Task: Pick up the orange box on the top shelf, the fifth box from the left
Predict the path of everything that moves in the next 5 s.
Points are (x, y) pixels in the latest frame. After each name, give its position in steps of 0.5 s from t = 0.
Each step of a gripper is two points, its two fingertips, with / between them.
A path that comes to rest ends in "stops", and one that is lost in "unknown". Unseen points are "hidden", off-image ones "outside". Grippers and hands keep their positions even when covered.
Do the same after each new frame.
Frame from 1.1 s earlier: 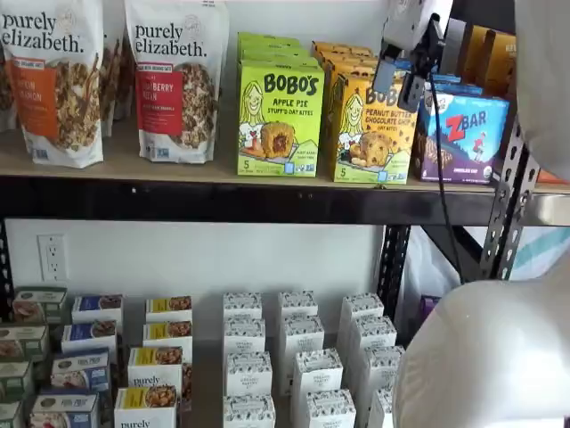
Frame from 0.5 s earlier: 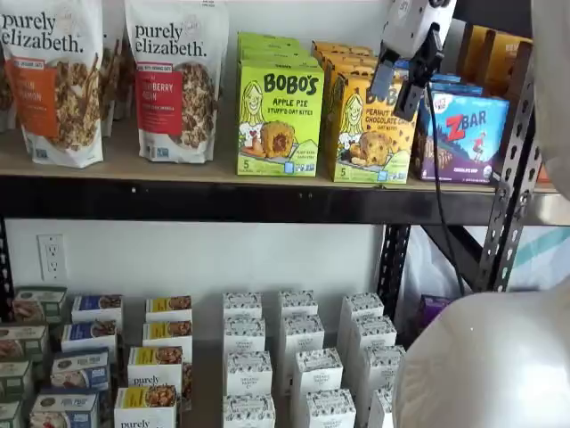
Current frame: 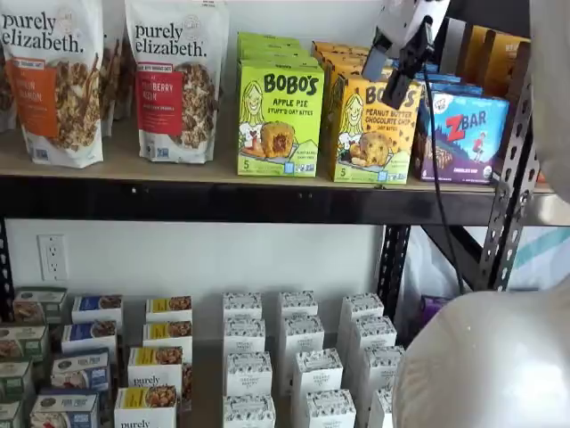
robot gripper: (370, 78)/(390, 106) (370, 70)/(388, 98) (370, 62)/(387, 90) (370, 59)/(386, 88) (371, 65)/(388, 94) (372, 71)/(389, 97) (372, 76)/(390, 101) (373, 83)/(391, 108) (374, 89)/(391, 115) (375, 94)/(390, 118) (377, 98)/(387, 118)

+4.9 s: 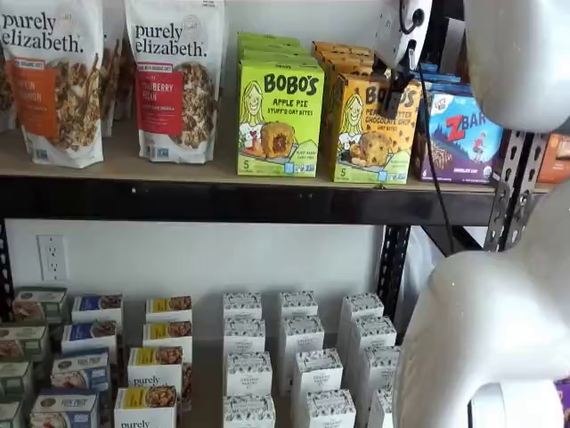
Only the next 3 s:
orange Bobo's oat bites box: (373, 129) (374, 129) (374, 129) (374, 129) (378, 127) (384, 124) (389, 121)
robot gripper: (377, 97)/(387, 118) (379, 103)/(385, 117) (379, 103)/(385, 117) (379, 103)/(386, 117) (383, 100)/(390, 114) (390, 95)/(396, 109) (397, 90)/(403, 104)

